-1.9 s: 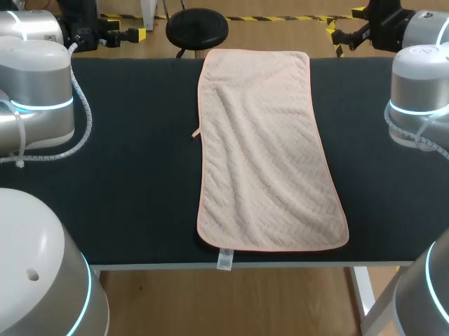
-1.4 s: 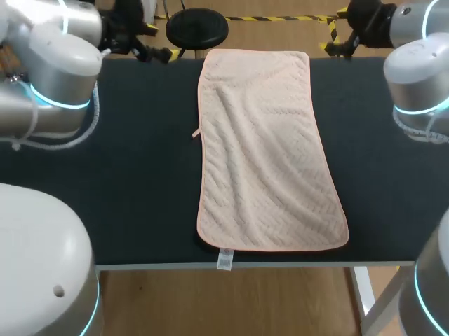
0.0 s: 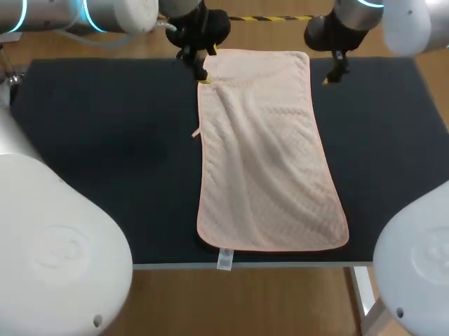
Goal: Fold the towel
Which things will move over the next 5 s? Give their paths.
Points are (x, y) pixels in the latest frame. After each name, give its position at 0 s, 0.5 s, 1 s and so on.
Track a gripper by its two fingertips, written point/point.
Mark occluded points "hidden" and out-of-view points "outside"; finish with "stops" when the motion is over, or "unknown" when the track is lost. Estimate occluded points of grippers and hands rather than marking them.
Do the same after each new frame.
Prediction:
pink towel: (264, 154) (264, 154) (264, 154) (264, 154) (264, 154) (264, 154) (264, 154) (264, 154) (264, 154) (263, 152) (260, 145)
left gripper: (209, 83)/(215, 54) (210, 100)/(215, 72) (211, 117)/(214, 90) (214, 127)/(216, 101) (215, 130)/(216, 106) (215, 132)/(214, 111) (212, 136)/(210, 115) (212, 138)/(211, 118) (214, 133)/(213, 122) (215, 120)/(214, 116) (206, 96)/(206, 93)
right gripper: (323, 84)/(329, 56) (319, 102)/(321, 75) (315, 120)/(314, 94) (315, 135)/(312, 109) (316, 142)/(312, 116) (314, 138)/(308, 115) (313, 143)/(307, 120) (313, 143)/(306, 121) (312, 138)/(307, 125) (311, 125)/(310, 121) (311, 99)/(309, 95)

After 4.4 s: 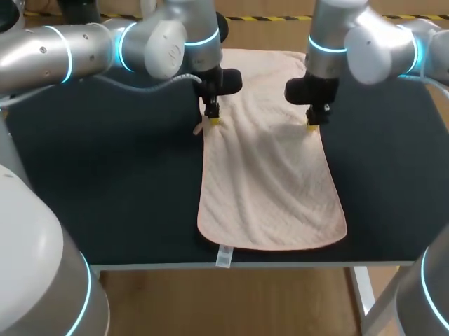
pink towel: (264, 153) (262, 148) (251, 129) (232, 83) (217, 49) (219, 61) (219, 85) (220, 121) (220, 132) (220, 136) (220, 137)
left gripper: (216, 124)/(215, 120) (209, 104)/(209, 100) (194, 68)/(195, 65) (170, 14)/(172, 13) outside (160, 20)/(163, 17) (160, 48)/(163, 45) (156, 93)/(159, 90) (164, 101)/(167, 98) (168, 102)/(172, 95) (152, 102)/(156, 88)
right gripper: (311, 129)/(309, 125) (313, 108)/(311, 104) (301, 64)/(300, 60) (293, 14)/(292, 11) outside (287, 14)/(286, 10) (289, 46)/(288, 43) (286, 90)/(286, 86) (276, 99)/(276, 95) (274, 106)/(272, 99) (272, 101)/(270, 90)

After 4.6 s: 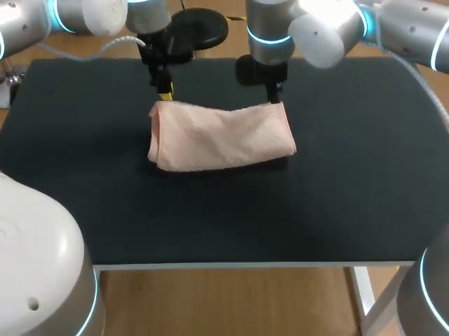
left gripper: (168, 102)/(173, 94) (148, 102)/(152, 86) (127, 101)/(132, 78) (115, 101)/(119, 73) stops
right gripper: (274, 107)/(272, 100) (272, 100)/(270, 87) (270, 93)/(268, 75) (278, 88)/(277, 67) (298, 86)/(303, 65) (297, 94)/(307, 83) (289, 106)/(307, 106) (282, 117)/(306, 128) (274, 127)/(295, 139) (267, 128)/(289, 141) (259, 127)/(280, 140)

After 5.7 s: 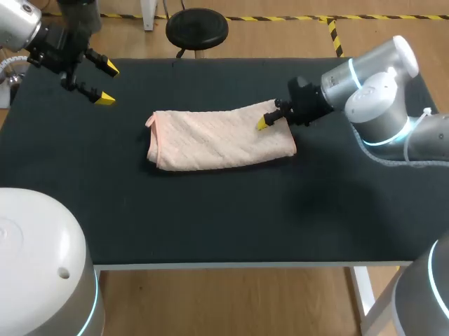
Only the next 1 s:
pink towel: (220, 136) (202, 134) (183, 131)
right gripper: (258, 129)/(262, 132) (216, 122)/(220, 125) (174, 116)/(178, 118)

